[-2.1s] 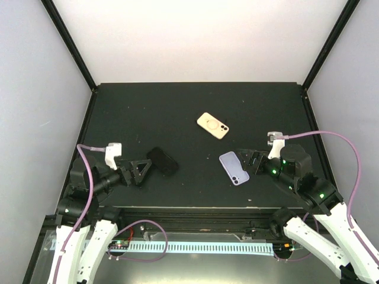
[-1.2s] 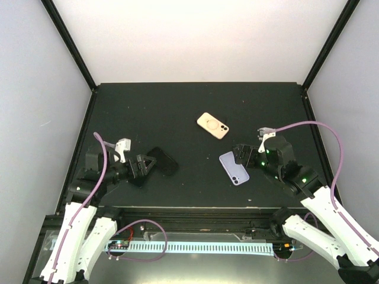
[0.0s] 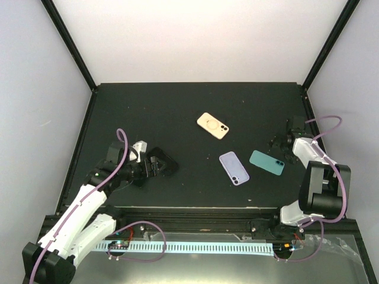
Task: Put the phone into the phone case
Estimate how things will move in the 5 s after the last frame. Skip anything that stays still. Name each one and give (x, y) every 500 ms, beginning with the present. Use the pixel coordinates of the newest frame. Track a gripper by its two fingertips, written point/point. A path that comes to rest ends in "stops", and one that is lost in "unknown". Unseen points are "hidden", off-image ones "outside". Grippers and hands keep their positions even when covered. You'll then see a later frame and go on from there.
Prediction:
teal phone: (267, 163) (266, 163) (255, 164) (239, 165) (234, 168) (228, 170) (223, 168) (220, 164) (213, 161) (196, 163) (188, 168)
lavender phone case: (234, 168) (234, 168) (233, 168) (224, 171) (217, 175) (210, 179) (203, 184) stops
left gripper: (166, 163)/(162, 169) (166, 165)/(162, 171) (166, 167)/(161, 173) (165, 167)/(160, 173) (165, 167)/(161, 173) (165, 168)/(161, 174) (164, 169)/(161, 174) (164, 166)/(161, 173) (167, 161)/(163, 167) (172, 156)/(169, 162) (176, 156)/(173, 160)
right gripper: (269, 144)/(284, 160) (266, 148)/(281, 165) (251, 153)/(265, 167) (235, 155)/(250, 165) (228, 165)/(244, 172) (221, 177)/(238, 179) (214, 174)/(232, 177) (213, 173)/(230, 174) (209, 172)/(223, 173) (197, 175)/(205, 181) (191, 179)/(199, 185)

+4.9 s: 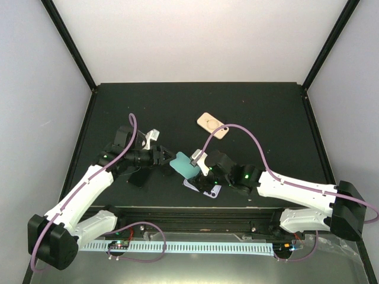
teal phone: (188, 168) (187, 167) (187, 170) (186, 171) (186, 169) (185, 168) (184, 168) (185, 172) (191, 166) (207, 156) (210, 167)
left gripper: (176, 156)/(173, 160) (175, 158)/(173, 161) (175, 160)/(173, 162) (172, 163)/(171, 165) (170, 163)/(168, 165) (168, 162)/(166, 165) (167, 162)/(166, 166) (166, 160)/(164, 171) (166, 163)/(163, 174) (172, 176)/(165, 188) (186, 181)/(181, 188)
right gripper: (191, 179)/(199, 185) (190, 179)/(198, 185) (190, 174)/(197, 183) (197, 173)/(195, 185) (195, 180)/(198, 184) (194, 179)/(195, 186) (195, 178)/(195, 184) (196, 180)/(196, 185) (203, 173)/(200, 177) (216, 164)/(213, 167) (220, 171)/(217, 174)

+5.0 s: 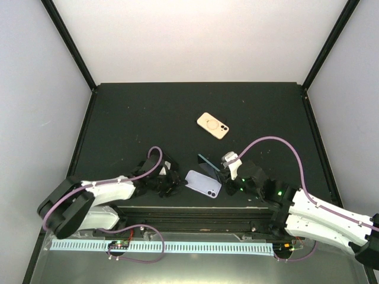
teal phone: (210, 167) (213, 172) (210, 176) (208, 172) (206, 168) (204, 169) (203, 169) (203, 172) (201, 173) (202, 172) (206, 174)
lavender phone case: (203, 184) (203, 182) (204, 175) (202, 172) (202, 173) (202, 172) (202, 171) (202, 174) (202, 174) (203, 174) (206, 176)
left gripper: (187, 182)/(182, 188) (191, 176)/(189, 180) (192, 166)/(191, 169) (190, 163)/(189, 166) (189, 164)/(188, 167) (189, 165)/(188, 168) (189, 165)/(188, 168) (189, 165)/(187, 167) (189, 168)/(188, 171) (190, 167)/(188, 170) (193, 165)/(192, 168)
right gripper: (220, 172)/(217, 175) (223, 176)/(220, 179) (221, 178)/(219, 181) (219, 174)/(217, 178) (216, 171)/(215, 174) (215, 172)/(214, 176) (214, 173)/(213, 176) (214, 175)/(213, 179) (212, 176)/(211, 179) (211, 178)/(211, 181) (215, 179)/(217, 184)

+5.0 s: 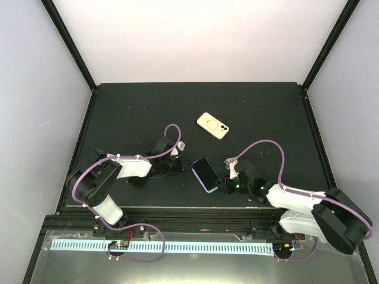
teal phone: (206, 174) (207, 174) (205, 175) (203, 175) (201, 176) (199, 176) (197, 178) (192, 178) (189, 178) stops
lavender phone case: (206, 176) (206, 176) (205, 176) (203, 177) (201, 177) (199, 177) (197, 178) (193, 179) (189, 179) stops
left gripper: (193, 165)/(192, 168) (193, 165)/(192, 168) (194, 167)/(192, 170) (193, 169)/(192, 171) (193, 172)/(191, 175) (191, 173)/(190, 176) (188, 174)/(186, 177) (185, 176)/(184, 179) stops
right gripper: (216, 180)/(217, 184) (214, 171)/(216, 177) (213, 173)/(215, 178) (211, 174)/(212, 179) (206, 174)/(208, 179) (200, 173)/(202, 177) (198, 172)/(201, 176) (195, 171)/(198, 176) (192, 170)/(195, 175) (193, 175)/(195, 177) (193, 176)/(195, 179)

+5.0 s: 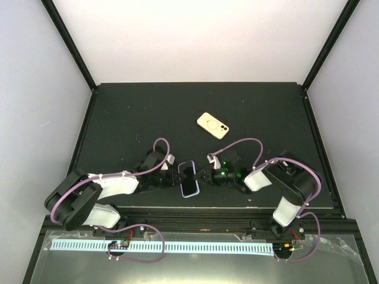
teal phone: (188, 179) (189, 178) (191, 171) (192, 171) (192, 172) (191, 170) (191, 169) (191, 168) (191, 175) (191, 181) (191, 182)
lavender phone case: (189, 179) (189, 178) (191, 171) (192, 172) (192, 173) (191, 171) (191, 169) (191, 169) (191, 176) (191, 181) (191, 182)
left gripper: (184, 176)/(183, 179) (185, 176)/(184, 178) (188, 173)/(186, 175) (188, 172)/(187, 173) (188, 172)/(187, 173) (187, 170)/(186, 172) (187, 169)/(186, 170) (187, 168)/(186, 169) (187, 174)/(186, 175) (187, 179)/(185, 180) (187, 179)/(185, 181)
right gripper: (193, 176)/(195, 179) (194, 176)/(196, 178) (198, 172)/(200, 173) (200, 172)/(202, 174) (199, 174)/(201, 176) (199, 176)/(201, 178) (201, 181)/(203, 182) (201, 180)/(203, 182) (200, 172)/(202, 174) (198, 166)/(200, 167) (199, 163)/(201, 165)

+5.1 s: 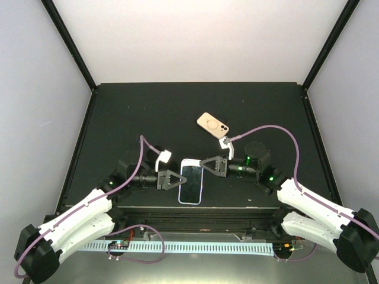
teal phone: (191, 182) (189, 178) (188, 172) (189, 170) (189, 169) (192, 169) (203, 168) (218, 168) (223, 169) stops
lavender phone case: (191, 182) (189, 178) (188, 172) (189, 170) (189, 169) (192, 169) (203, 168) (218, 168) (223, 169) stops
left gripper: (187, 179)/(185, 180) (185, 176)/(184, 178) (184, 170)/(183, 172) (185, 169)/(183, 170) (185, 168)/(184, 170) (182, 167)/(180, 170) (175, 164)/(173, 170) (167, 163)/(164, 171) (160, 160)/(158, 172) (161, 160)/(161, 173) (162, 161)/(162, 174)
right gripper: (200, 163)/(201, 164) (197, 169)/(198, 171) (196, 173)/(198, 174) (195, 174)/(197, 175) (196, 176)/(198, 178) (200, 176)/(202, 178) (211, 173)/(213, 175) (225, 170)/(226, 172) (229, 169)/(231, 172) (227, 165)/(230, 170) (226, 163)/(230, 168)

